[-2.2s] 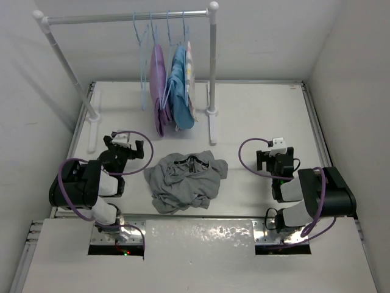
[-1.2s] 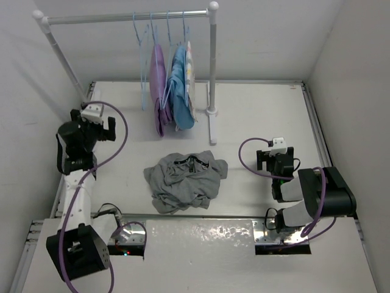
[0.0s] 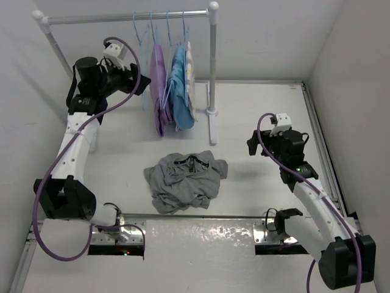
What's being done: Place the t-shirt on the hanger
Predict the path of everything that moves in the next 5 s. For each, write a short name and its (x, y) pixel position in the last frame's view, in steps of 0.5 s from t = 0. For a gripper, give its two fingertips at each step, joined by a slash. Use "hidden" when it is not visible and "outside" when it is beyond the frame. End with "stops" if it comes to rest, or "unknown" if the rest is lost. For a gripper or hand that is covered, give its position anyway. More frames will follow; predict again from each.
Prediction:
light blue wire hanger: (143, 64) (139, 61) (121, 52) (110, 71) (109, 92) (113, 98) (117, 103) (121, 107) (126, 114) (131, 125) (132, 127)
robot's left gripper: (135, 73)/(150, 79) (140, 74)/(140, 74) (119, 65)/(119, 65) (110, 91)/(111, 91) (105, 107)/(106, 107) (110, 114)/(111, 114) (114, 116)/(115, 116) (103, 113)/(128, 127) (76, 103)/(97, 123) (99, 98)/(98, 119) (108, 114)/(107, 122)
robot's right gripper: (248, 141)/(269, 138) (250, 144)/(271, 141) (249, 144)/(269, 141) (209, 133)/(226, 121) (132, 104)/(143, 98) (108, 100)/(117, 96) (107, 99)/(107, 99) (113, 110)/(113, 110) (119, 124)/(119, 124) (126, 140)/(126, 140) (123, 140)/(124, 140)

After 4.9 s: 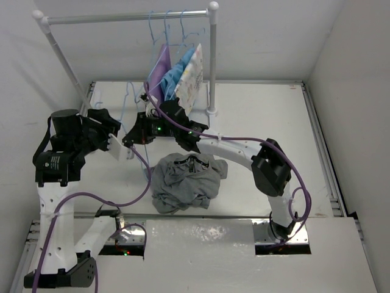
light blue wire hanger: (132, 127) (133, 125) (123, 139) (120, 143) (118, 149) (122, 148) (126, 146) (128, 149) (131, 152) (132, 155) (138, 159)
robot's left gripper: (107, 111)/(105, 124) (105, 121)/(104, 122) (96, 135)/(96, 136) (95, 140)/(95, 141) (96, 152)/(96, 153) (97, 149)/(98, 150) (99, 149)/(99, 150) (103, 153)/(103, 154) (107, 155)/(107, 156) (111, 154)/(111, 155) (115, 152)/(115, 153)
robot's right gripper: (124, 140)/(124, 139) (123, 141)/(124, 141) (126, 155)/(136, 148) (156, 168)/(166, 156) (140, 199)/(143, 179) (131, 180)/(135, 166) (130, 160)/(134, 150) (151, 183)/(151, 169) (154, 167)/(156, 151) (150, 153)/(152, 139) (147, 155)/(147, 154)

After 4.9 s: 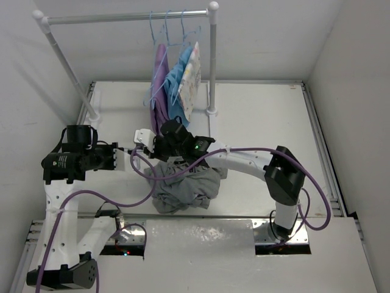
light blue wire hanger: (134, 157) (148, 163) (168, 163) (179, 162) (184, 163) (183, 167) (182, 168) (182, 172) stops
robot's left gripper: (115, 153)/(115, 154) (122, 143)/(123, 161) (116, 117)/(130, 145) (140, 139)/(145, 163) (155, 143)/(154, 168) (162, 152)/(160, 169) (161, 160)/(161, 161) stops
robot's right gripper: (147, 152)/(148, 151) (155, 170)/(155, 169) (180, 166)/(180, 165) (195, 166)/(195, 165) (198, 170)/(198, 170) (196, 173)/(196, 172) (195, 172)/(196, 171) (185, 170)/(190, 151) (169, 156)/(170, 152) (170, 156)/(170, 155) (178, 160)/(179, 158)

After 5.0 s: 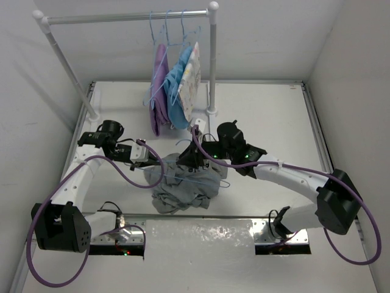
light blue wire hanger: (184, 171) (185, 172) (187, 173) (189, 173) (199, 171) (230, 168) (244, 175) (241, 181) (229, 177) (216, 170) (204, 167)
robot's left gripper: (161, 163)/(161, 164) (162, 163)/(162, 164) (163, 166)/(163, 167) (163, 163)/(162, 168) (159, 144)/(160, 169) (166, 142)/(171, 152) (175, 155)/(182, 167) (176, 154)/(176, 155) (181, 152)/(181, 153) (186, 152)/(186, 152) (186, 149)/(186, 150)
robot's right gripper: (178, 160)/(179, 156) (178, 167)/(181, 156) (181, 167)/(183, 158) (179, 165)/(179, 164) (193, 164)/(193, 163) (222, 157)/(223, 157) (237, 164)/(237, 163) (230, 173)/(231, 172) (218, 168)/(218, 167) (204, 162)/(205, 161) (197, 160)/(198, 159)

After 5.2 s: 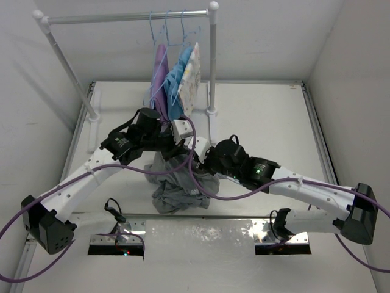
light blue wire hanger: (200, 167) (193, 175) (192, 177) (192, 177) (192, 175) (191, 164) (191, 164) (188, 169) (187, 170) (185, 167) (184, 155)
robot's left gripper: (188, 151)/(188, 152) (186, 146)/(191, 156) (171, 138)/(177, 149) (174, 150)/(181, 161) (179, 156)/(180, 156) (178, 160)/(179, 161) (182, 178)/(182, 182) (165, 144)/(167, 168) (171, 148)/(169, 169) (167, 162)/(167, 163) (166, 156)/(166, 157)
robot's right gripper: (196, 158)/(196, 157) (193, 164)/(193, 163) (195, 164)/(196, 163) (195, 166)/(195, 165) (195, 166)/(196, 165) (191, 155)/(192, 154) (188, 154)/(189, 154) (186, 160)/(187, 159) (184, 164)/(185, 163) (184, 169)/(185, 163) (215, 154)/(231, 145)

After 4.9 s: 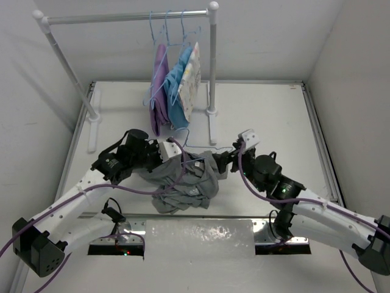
light blue wire hanger: (185, 155) (182, 154) (184, 155) (186, 158) (190, 163) (193, 165) (195, 169) (205, 172) (214, 165) (232, 147) (248, 140)
grey t-shirt: (182, 180) (181, 179) (182, 178) (185, 176) (186, 179) (187, 180) (188, 181) (193, 181) (199, 176) (209, 165) (212, 163)
robot's left gripper: (165, 157)/(166, 158) (167, 155)/(168, 156) (165, 156)/(166, 157) (163, 154)/(163, 155) (175, 159)/(175, 160) (178, 161)/(178, 162) (178, 163)/(178, 164) (167, 161)/(167, 163) (155, 145)/(158, 162) (176, 145)/(178, 170) (207, 153)/(208, 178)
robot's right gripper: (213, 154)/(231, 144) (201, 166)/(212, 162) (230, 160)/(231, 160) (238, 152)/(238, 152) (206, 153)/(214, 143) (206, 167)/(211, 151) (198, 165)/(198, 165) (215, 172)/(215, 171) (221, 164)/(222, 164) (234, 150)/(234, 149) (251, 134)/(252, 134)

